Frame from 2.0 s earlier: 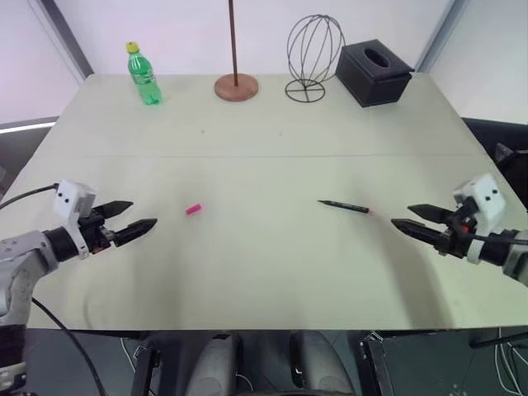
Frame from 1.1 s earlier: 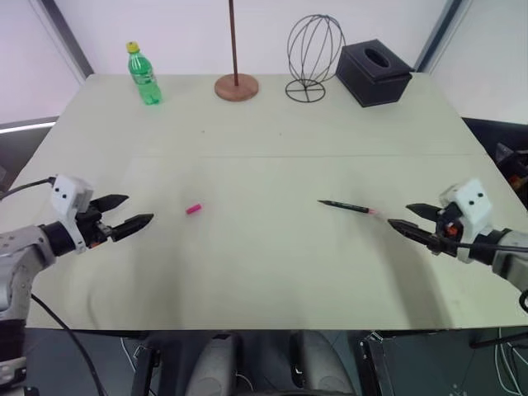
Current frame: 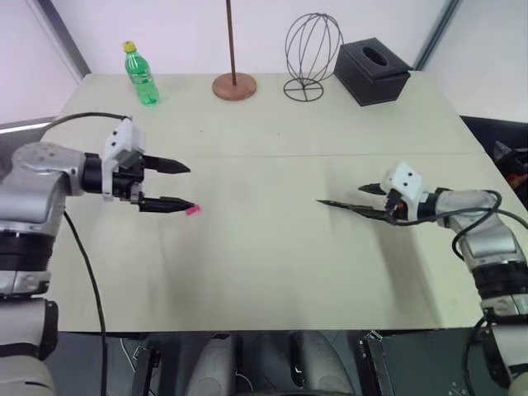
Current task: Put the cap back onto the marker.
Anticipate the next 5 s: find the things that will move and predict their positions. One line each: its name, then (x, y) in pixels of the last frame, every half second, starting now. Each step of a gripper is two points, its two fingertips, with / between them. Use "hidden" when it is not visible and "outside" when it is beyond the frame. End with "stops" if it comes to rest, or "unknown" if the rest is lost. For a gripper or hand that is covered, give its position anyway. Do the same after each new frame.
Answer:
pink marker cap: (193, 209) (193, 209) (193, 209) (193, 209) (193, 209) (193, 209) (193, 209) (193, 209) (193, 210) (193, 204) (205, 158)
black marker: (348, 207) (348, 207) (348, 207) (348, 207) (348, 209) (318, 200) (313, 202) (317, 202) (318, 200) (320, 198) (325, 186)
left gripper: (191, 171)/(196, 205) (197, 181)/(201, 215) (196, 181)/(203, 215) (200, 182)/(208, 217) (190, 178)/(200, 213) (164, 183)/(175, 215) (182, 185)/(192, 215) (189, 186)/(201, 215) (193, 195)/(200, 220) (196, 200)/(199, 207) (209, 155)/(212, 163)
right gripper: (357, 189)/(350, 209) (338, 196)/(332, 215) (333, 196)/(328, 213) (337, 199)/(333, 215) (337, 205)/(335, 212) (304, 196)/(304, 202) (299, 198)/(298, 203) (302, 197)/(301, 203) (303, 196)/(302, 201) (305, 193)/(305, 199) (309, 181)/(309, 186)

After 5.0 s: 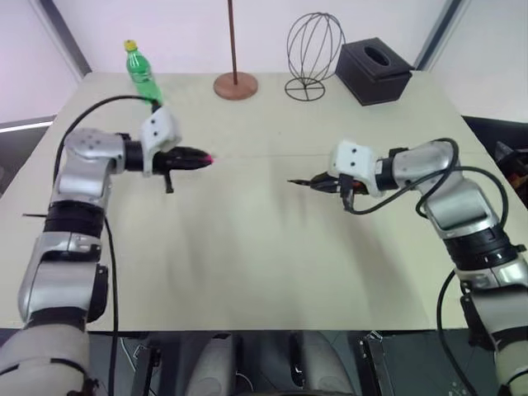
pink marker cap: (205, 158) (251, 177) (260, 179) (266, 181) (267, 183) (269, 188) (270, 190) (271, 193) (273, 192) (272, 188) (271, 183)
black marker: (325, 186) (318, 181) (314, 182) (308, 184) (306, 187) (303, 192) (303, 196) (303, 199) (303, 199) (303, 195) (302, 191)
left gripper: (209, 155)/(212, 163) (254, 172)/(256, 181) (264, 176)/(265, 184) (270, 177)/(270, 185) (272, 180)/(272, 187) (275, 185)/(274, 192) (276, 187)/(275, 195) (277, 190)/(276, 198) (279, 190)/(278, 197) (279, 185)/(277, 193) (278, 181)/(276, 188)
right gripper: (309, 181)/(309, 186) (303, 177)/(303, 184) (299, 180)/(299, 186) (295, 181)/(295, 187) (294, 183)/(294, 190) (294, 189)/(293, 195) (295, 193)/(294, 198) (295, 196)/(293, 202) (295, 196)/(293, 201) (293, 191)/(292, 197) (292, 187)/(290, 193)

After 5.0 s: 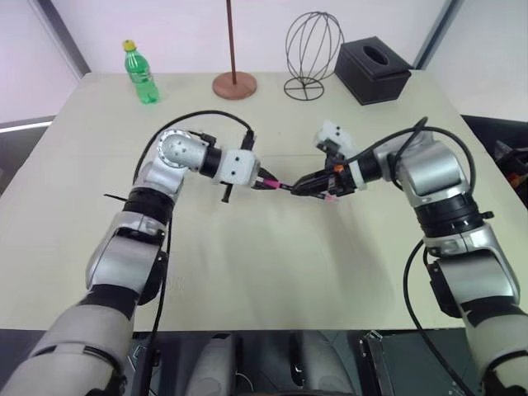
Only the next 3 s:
pink marker cap: (271, 183) (273, 181) (274, 180) (260, 181) (278, 183) (330, 191) (382, 200)
black marker: (302, 191) (303, 190) (304, 189) (290, 190) (309, 194) (360, 206) (412, 218)
left gripper: (278, 181)/(276, 188) (280, 179)/(278, 186) (281, 177)/(279, 185) (285, 175)/(277, 194) (267, 173)/(263, 191) (232, 169)/(237, 183) (198, 164)/(211, 176)
right gripper: (292, 187)/(290, 193) (293, 186)/(292, 192) (294, 185)/(292, 191) (277, 184)/(275, 190) (296, 187)/(294, 194) (347, 198)/(345, 204) (398, 209)/(395, 214)

